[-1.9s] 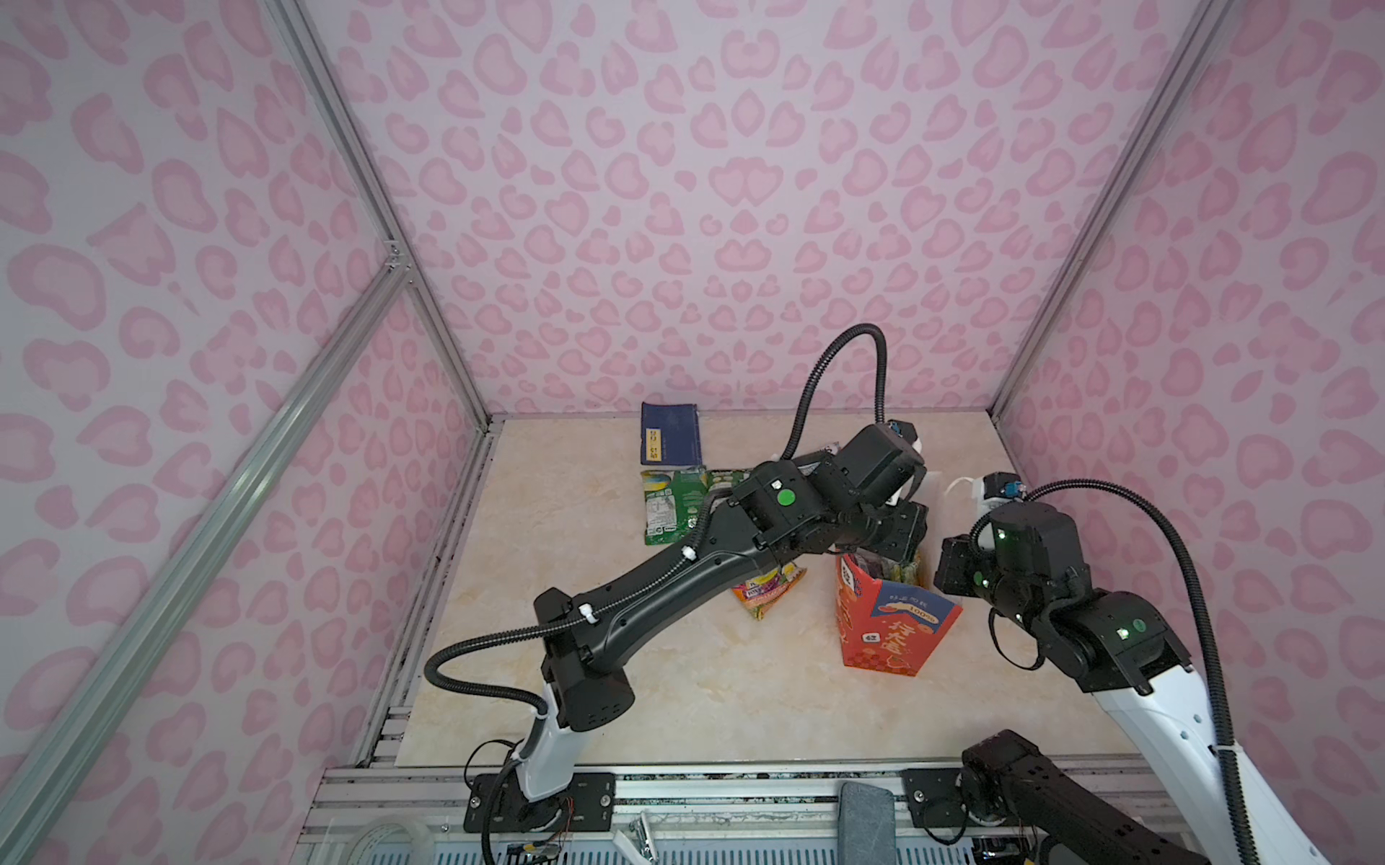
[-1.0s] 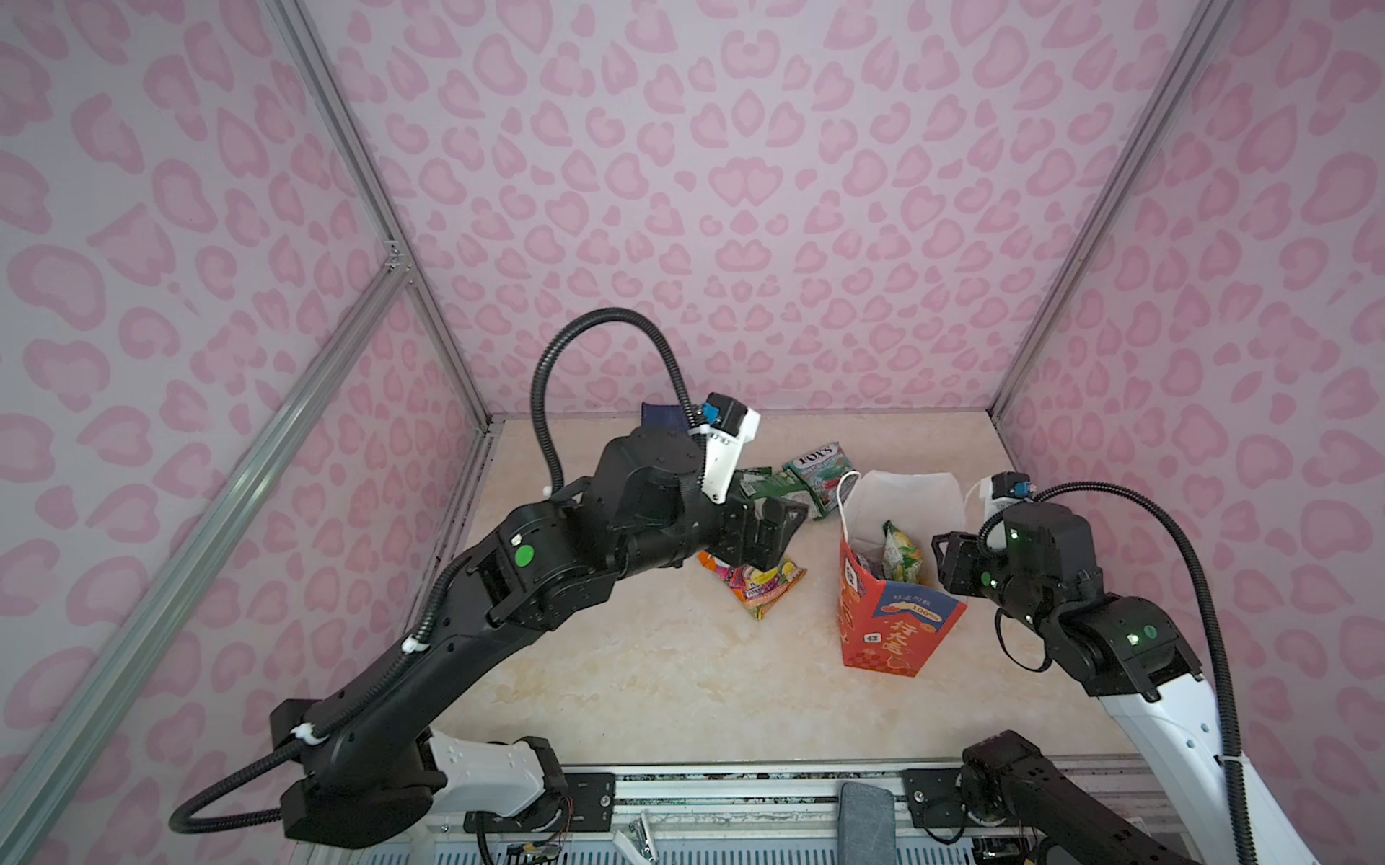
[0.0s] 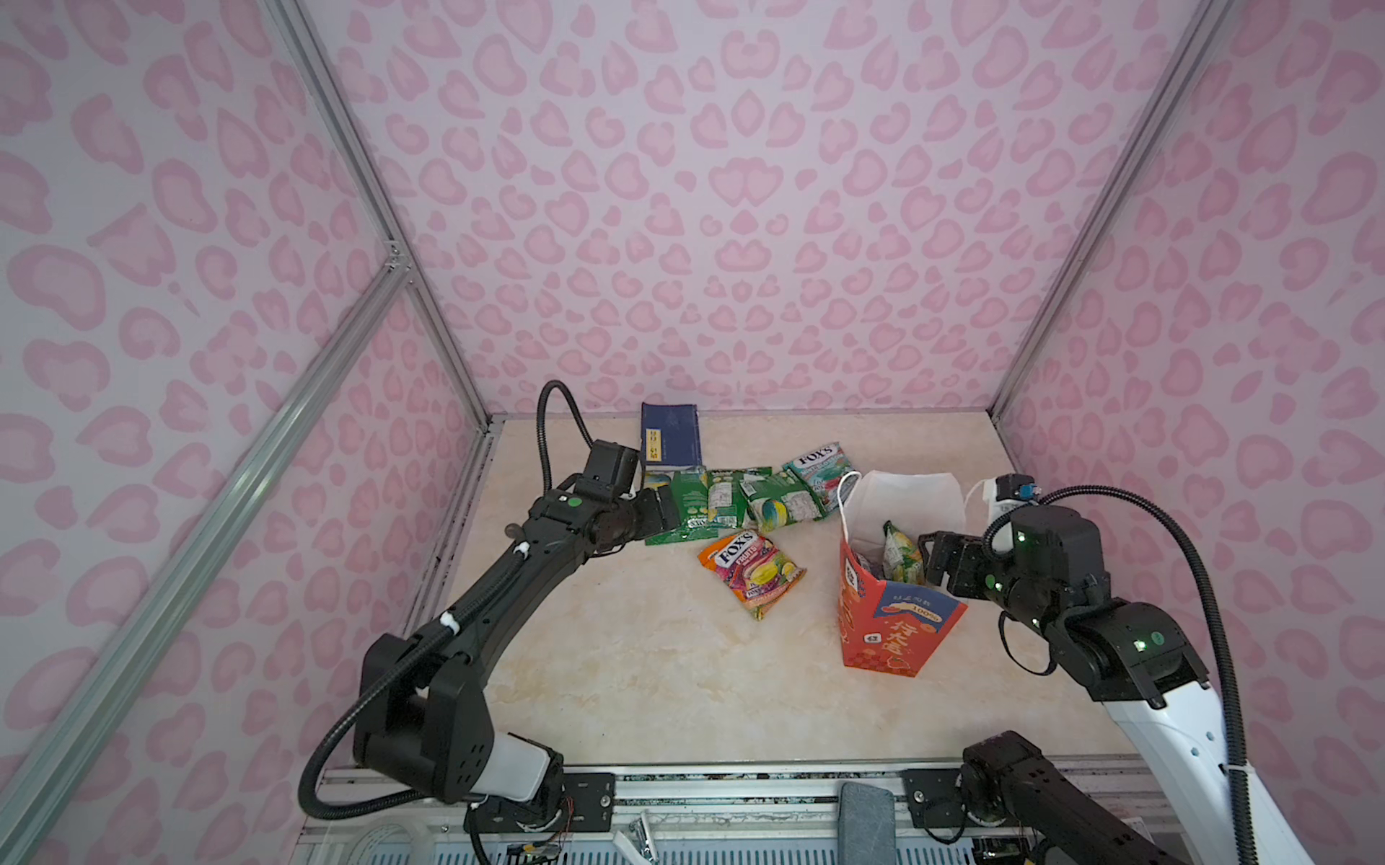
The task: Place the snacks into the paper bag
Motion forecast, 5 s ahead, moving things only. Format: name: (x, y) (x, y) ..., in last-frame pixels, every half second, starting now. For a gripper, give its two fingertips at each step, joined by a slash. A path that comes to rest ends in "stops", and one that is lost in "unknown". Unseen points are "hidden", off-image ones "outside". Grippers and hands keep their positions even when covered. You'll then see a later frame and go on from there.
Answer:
green snack packet with barcode: (675, 506) (675, 506) (675, 502) (673, 500) (669, 502) (662, 514) (655, 515) (648, 514) (636, 510) (664, 474) (747, 467)
robot's left gripper: (626, 528)/(675, 511) (622, 506)/(667, 490) (637, 507)/(679, 493) (644, 498)/(681, 487) (652, 502)/(670, 495) (651, 509)/(658, 506) (643, 505)/(650, 502) (633, 505)/(640, 502) (621, 501)/(629, 498) (642, 466)/(650, 463) (719, 454)/(728, 453)
robot's right gripper: (921, 539)/(981, 547) (922, 542)/(983, 550) (923, 549)/(983, 557) (922, 549)/(980, 556) (924, 549)/(981, 557) (923, 548)/(983, 556) (926, 544)/(990, 553) (935, 530)/(1003, 540) (944, 521)/(1012, 531) (944, 522)/(1004, 531) (962, 529)/(984, 531)

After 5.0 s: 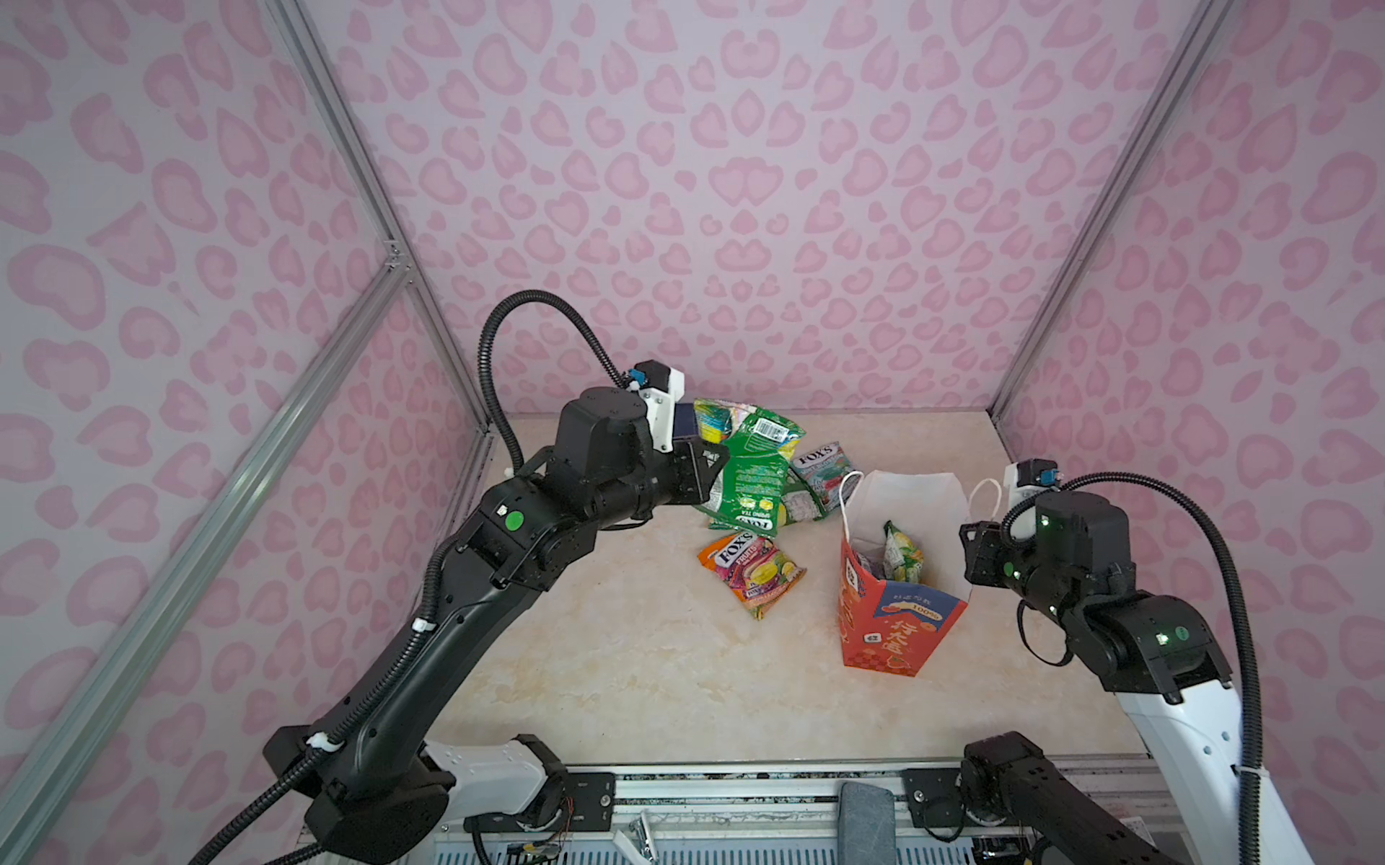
green snack packet with barcode: (747, 467) (879, 462) (935, 474) (943, 500) (938, 527) (932, 544) (929, 552) (922, 557) (913, 562) (901, 564) (900, 564)
robot's left gripper: (719, 454)/(728, 453) (852, 444)/(863, 446) (909, 457)/(920, 460) (917, 479)/(927, 482) (924, 503)/(934, 505) (917, 519)/(927, 521) (911, 534)/(920, 535) (899, 544)/(908, 545) (892, 545)/(924, 548) (915, 501)/(991, 514) (842, 482)/(916, 508)
robot's right gripper: (962, 529)/(983, 531) (973, 532)/(975, 532) (971, 535)/(974, 535) (969, 538)/(971, 538) (967, 537)/(969, 538) (967, 537)/(970, 538) (971, 539)/(973, 539) (973, 540)/(975, 540) (973, 541)/(975, 541) (973, 541)/(975, 541) (958, 531)/(1031, 543)

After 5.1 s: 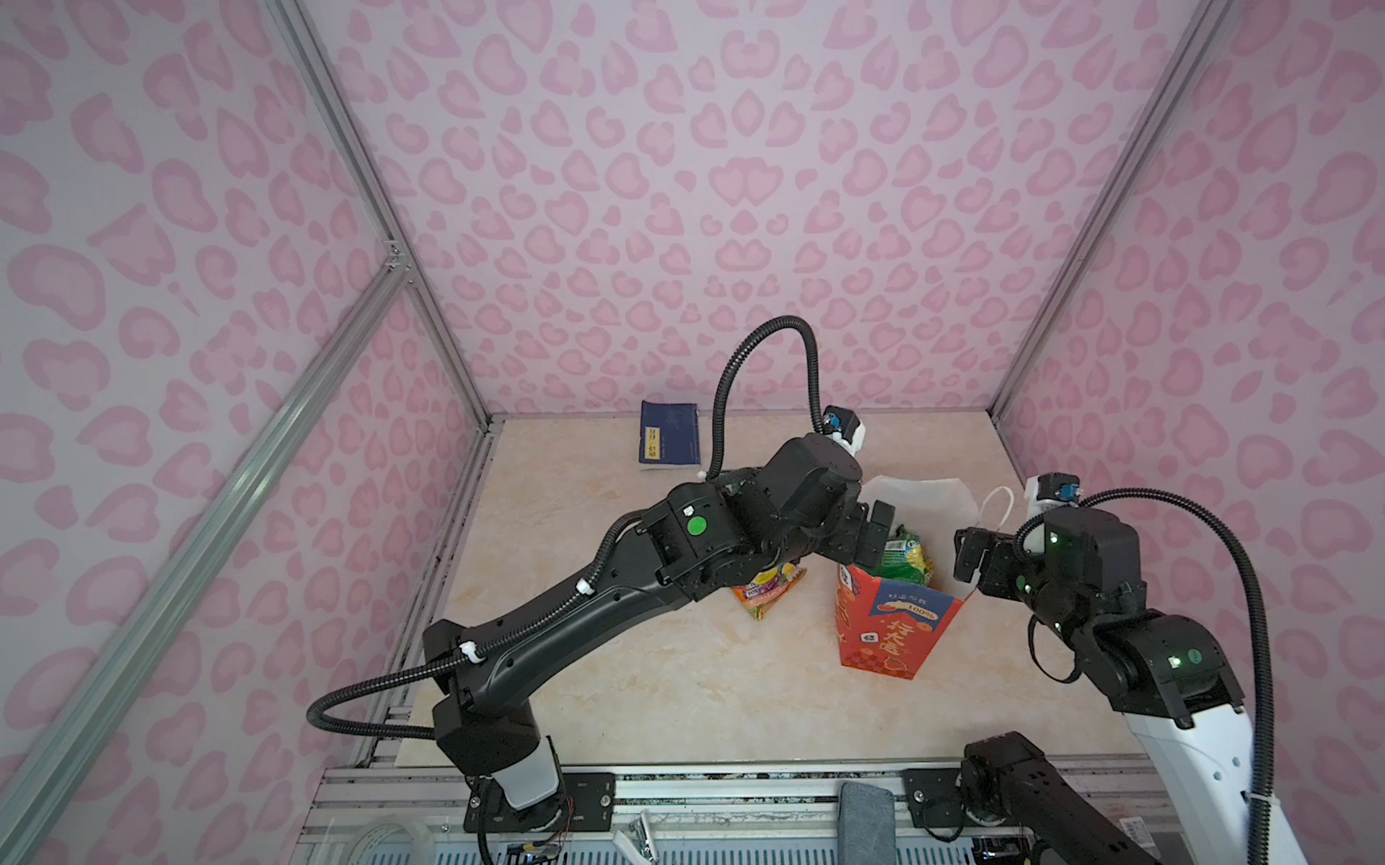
red paper bag: (898, 575) (898, 575) (900, 574) (820, 553) (719, 527) (650, 517) (646, 537) stops
green snack packet with barcode: (900, 564) (900, 564) (903, 563) (822, 544) (720, 521) (650, 512) (648, 530) stops
robot's left gripper: (821, 493)/(891, 517) (828, 523)/(877, 539) (858, 524)/(859, 524) (825, 475)/(826, 475) (643, 470)/(645, 470) (576, 503)/(577, 503) (585, 515)/(585, 515) stops
robot's right gripper: (957, 534)/(1029, 547) (961, 544)/(999, 552) (970, 542)/(972, 542) (919, 480)/(921, 480) (769, 445)/(771, 444) (681, 458)/(684, 457) (670, 479)/(672, 478) (667, 483)/(694, 475) (678, 459)/(738, 443) (809, 454)/(871, 449) (849, 458)/(897, 473)

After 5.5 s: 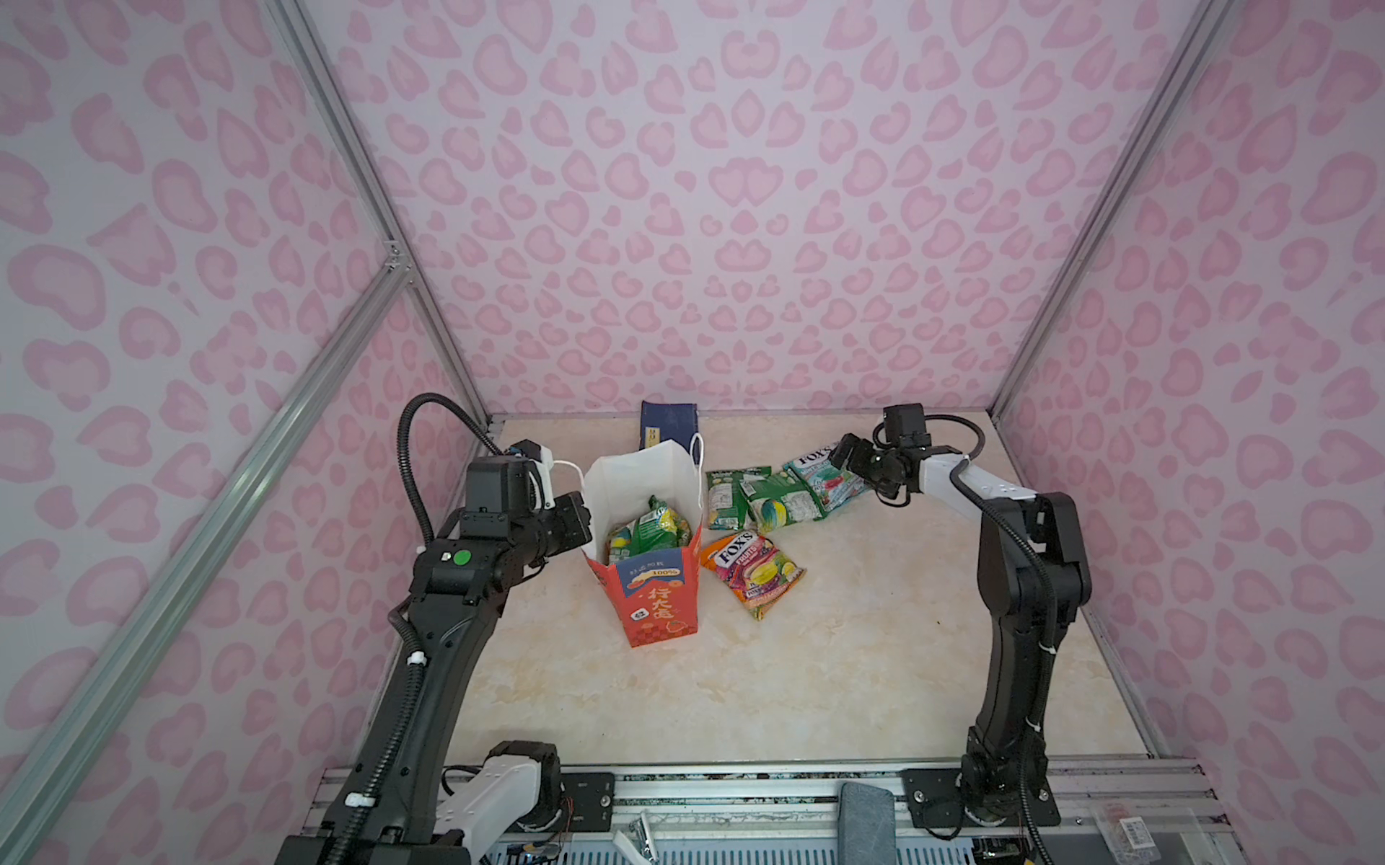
teal Fox's candy packet: (824, 478) (819, 479) (816, 478) (816, 480) (822, 487) (832, 497) (853, 486) (853, 469) (792, 436) (682, 410) (629, 441)
robot's right gripper: (829, 456)/(867, 477) (811, 455)/(845, 478) (823, 455)/(862, 473) (815, 471)/(853, 485) (832, 488)/(853, 496) (850, 499)/(853, 500) (866, 493)/(869, 494) (872, 478)/(875, 478) (829, 440)/(832, 439) (706, 424)/(710, 423) (643, 455)/(647, 454)

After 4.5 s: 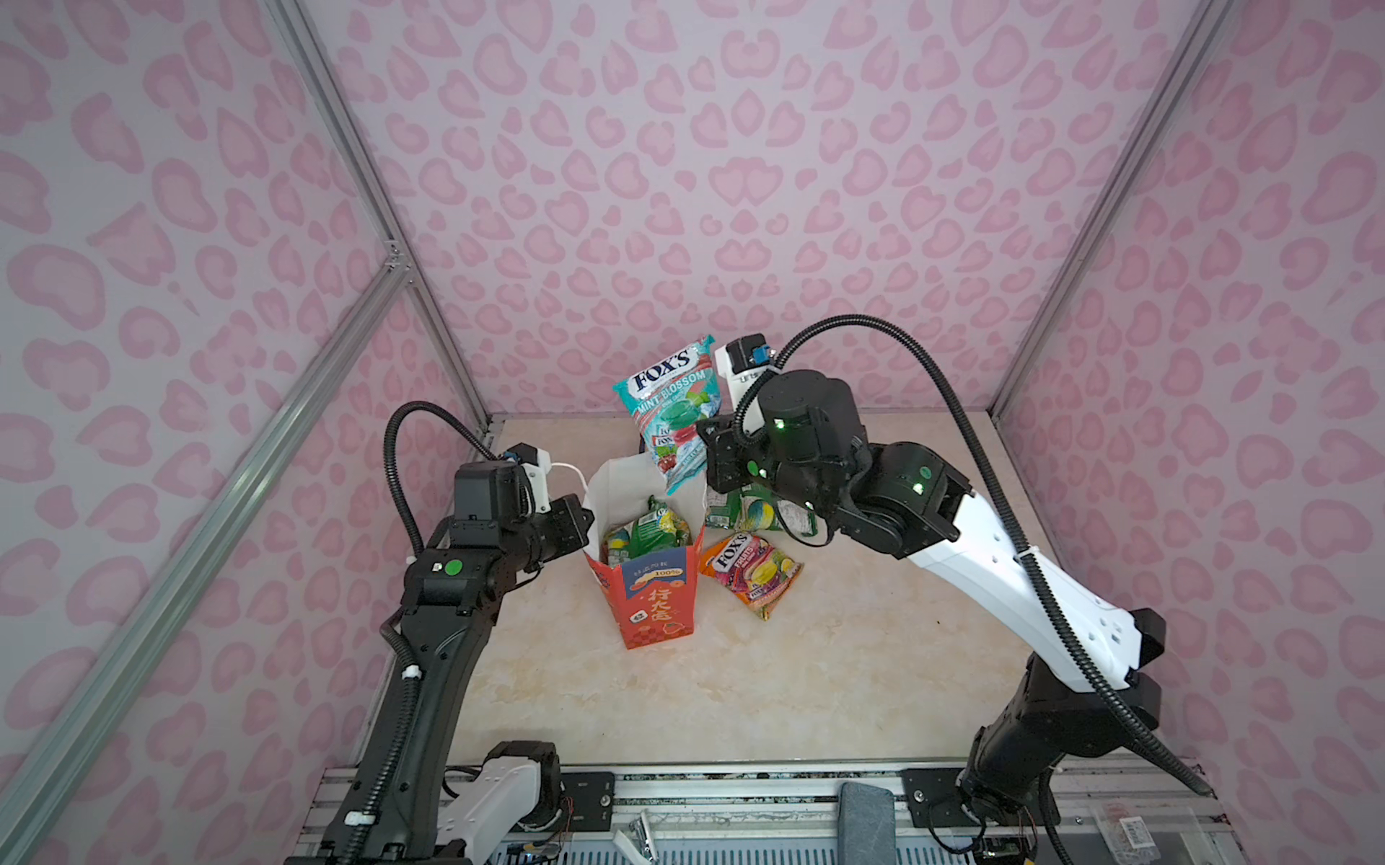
teal Fox's candy packet: (675, 409) (628, 443) (623, 471) (630, 495) (635, 495) (641, 494) (647, 494) (644, 507) (643, 521) stops
robot's right gripper: (700, 426)/(703, 425) (643, 457)/(646, 456) (644, 481)/(647, 479) (662, 501)/(665, 499) (668, 506)/(671, 505) (661, 502)/(664, 501) (679, 504)/(683, 502) (670, 500)/(674, 499) (622, 509)/(658, 496) (635, 483)/(701, 449) (804, 476)/(871, 470)

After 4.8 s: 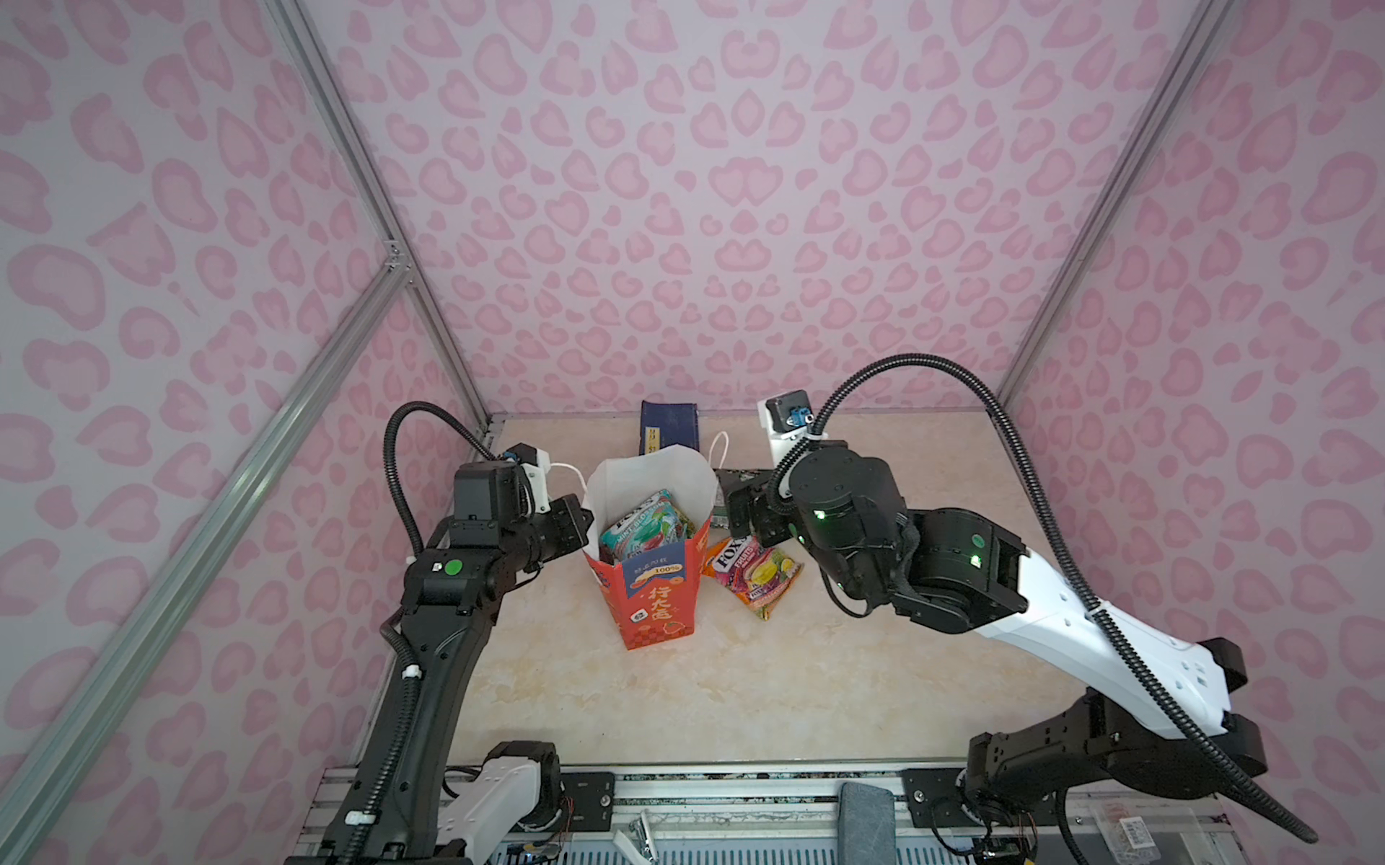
green and yellow snack packet: hidden (775, 506) (775, 506) (775, 506) (775, 503) (785, 503) (800, 513) (810, 509) (815, 497) (813, 467) (779, 412)
robot's right gripper: (722, 473)/(794, 445) (826, 504)/(882, 510) (803, 518)/(838, 526) (808, 523)/(823, 527) (810, 519)/(816, 520) (816, 522)/(817, 522) (825, 516)/(826, 517) (825, 500)/(826, 500) (815, 483)/(817, 484) (807, 447)/(808, 447) (772, 387)/(774, 387)

